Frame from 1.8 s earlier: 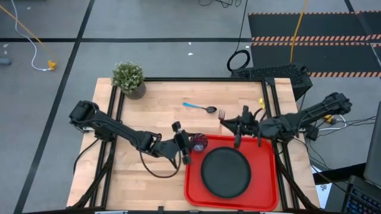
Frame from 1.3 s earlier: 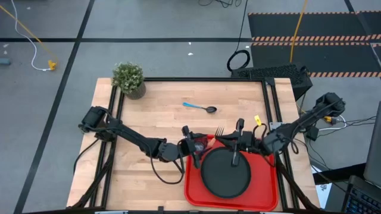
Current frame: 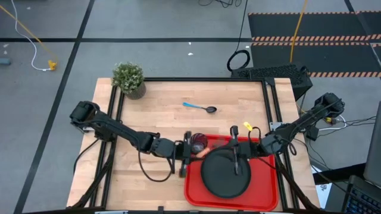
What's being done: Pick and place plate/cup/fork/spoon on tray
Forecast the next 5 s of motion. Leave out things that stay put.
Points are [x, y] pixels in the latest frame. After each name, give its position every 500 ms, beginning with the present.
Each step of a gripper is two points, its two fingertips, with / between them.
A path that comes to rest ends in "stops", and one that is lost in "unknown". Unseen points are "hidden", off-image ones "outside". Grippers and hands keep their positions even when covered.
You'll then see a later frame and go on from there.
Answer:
fork with peach handle: [210, 149] [209, 165] [210, 175] [210, 177] [210, 178] [211, 177] [211, 173] [210, 169] [217, 164] [233, 167] [242, 177]
robot's left gripper: [206, 157]/[206, 159] [203, 182]/[202, 183] [202, 183]/[201, 185] [201, 183]/[200, 184] [202, 183]/[201, 184] [202, 182]/[201, 183] [202, 183]/[200, 184] [210, 173]/[206, 180] [208, 162]/[204, 173] [193, 147]/[193, 159] [189, 158]/[189, 170]
robot's right gripper: [214, 151]/[214, 148] [214, 172]/[210, 162] [210, 178]/[205, 168] [210, 181]/[205, 174] [210, 182]/[207, 177] [204, 184]/[201, 179] [204, 185]/[203, 183] [205, 182]/[204, 181] [213, 166]/[213, 164] [228, 165]/[228, 164] [240, 184]/[240, 183]

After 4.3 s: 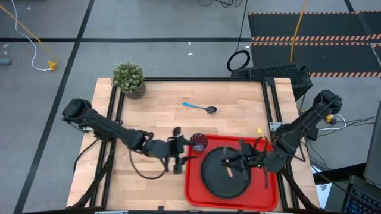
fork with peach handle: [227, 162] [241, 173] [244, 184] [250, 180] [257, 177] stops
robot's left gripper: [198, 145]/[198, 157] [190, 152]/[191, 164] [185, 169]/[185, 181] [187, 166]/[186, 178] [187, 163]/[187, 175] [189, 158]/[189, 171] stops
robot's right gripper: [222, 163]/[222, 162] [237, 173]/[237, 172] [240, 187]/[240, 186] [239, 183]/[240, 182] [255, 171]/[256, 170] [255, 171]/[256, 171] [254, 172]/[256, 172] [253, 173]/[256, 173] [254, 172]/[258, 172] [262, 186]/[266, 185] [263, 192]/[266, 191]

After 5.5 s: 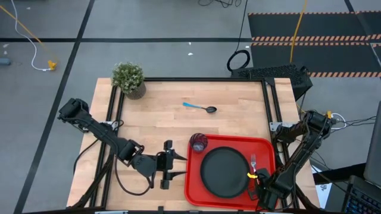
robot's left gripper: [188, 160]/[187, 172] [188, 160]/[187, 172] [188, 155]/[189, 167] [193, 132]/[196, 142] [197, 113]/[201, 122] [197, 105]/[197, 111] [197, 107]/[197, 113] [196, 105]/[196, 111] [196, 108]/[196, 108] [198, 109]/[198, 110] [200, 107]/[199, 112]
robot's right gripper: [262, 194]/[265, 193] [261, 194]/[265, 192] [257, 165]/[259, 163] [244, 140]/[247, 137] [236, 140]/[238, 136] [234, 145]/[235, 142] [234, 148]/[235, 144] stops

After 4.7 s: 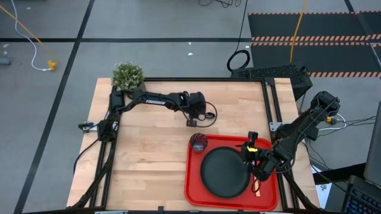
spoon with blue handle: [198, 112] [198, 112] [198, 113] [197, 114] [192, 114] [187, 116] [181, 119] [177, 121] [177, 119] stops
robot's left gripper: [200, 110]/[200, 113] [200, 108]/[199, 113] [199, 109]/[199, 112] [198, 111]/[198, 113] [190, 112]/[190, 114] [178, 116]/[179, 119] [173, 117]/[174, 120] [179, 119]/[180, 122] [178, 119]/[180, 123] [178, 107]/[180, 110] [178, 111]/[181, 118]

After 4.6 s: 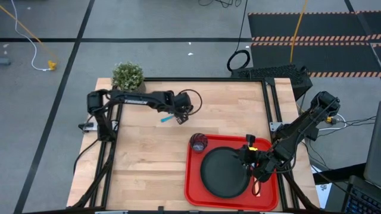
spoon with blue handle: [177, 115] [177, 116] [180, 118] [191, 120] [202, 121] [212, 128] [221, 139] [224, 143] [226, 145] [228, 149] [229, 155]
robot's left gripper: [178, 106]/[181, 110] [178, 111]/[181, 118] [179, 115]/[180, 116] [182, 105]/[182, 105] [198, 112]/[198, 113] [213, 129]/[214, 130] [223, 136]/[223, 136] [227, 142]/[227, 143] [228, 143]/[228, 144] [228, 145]/[228, 146] [227, 152]/[227, 158]
robot's right gripper: [232, 155]/[232, 151] [231, 156]/[231, 152] [231, 156]/[231, 152] [230, 156]/[231, 152] [225, 148]/[226, 144] [228, 147]/[230, 143] [226, 150]/[231, 138] [222, 150]/[226, 138] [222, 145]/[223, 142] [223, 144]/[223, 144] [231, 156]/[231, 156]

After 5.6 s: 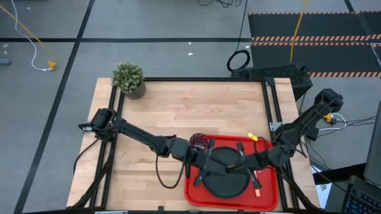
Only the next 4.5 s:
spoon with blue handle: [224, 168] [218, 170] [218, 174] [217, 175] [221, 173] [227, 161] [224, 143] [219, 128] [219, 131] [220, 134]
robot's left gripper: [229, 167]/[226, 176] [229, 172]/[225, 182] [226, 179]/[224, 183] [225, 181]/[224, 182] [225, 180]/[225, 181] [231, 163]/[231, 164] [225, 136]/[225, 136] [220, 127]/[221, 127] [220, 131]/[220, 131] [220, 132]/[220, 132]
robot's right gripper: [228, 171]/[228, 171] [220, 174]/[220, 174] [222, 179]/[222, 179] [222, 179]/[222, 179] [222, 178]/[221, 177] [221, 163]/[220, 156] [227, 145]/[228, 137] [227, 135]/[231, 127] [220, 136]/[225, 128] [218, 134]/[222, 127]

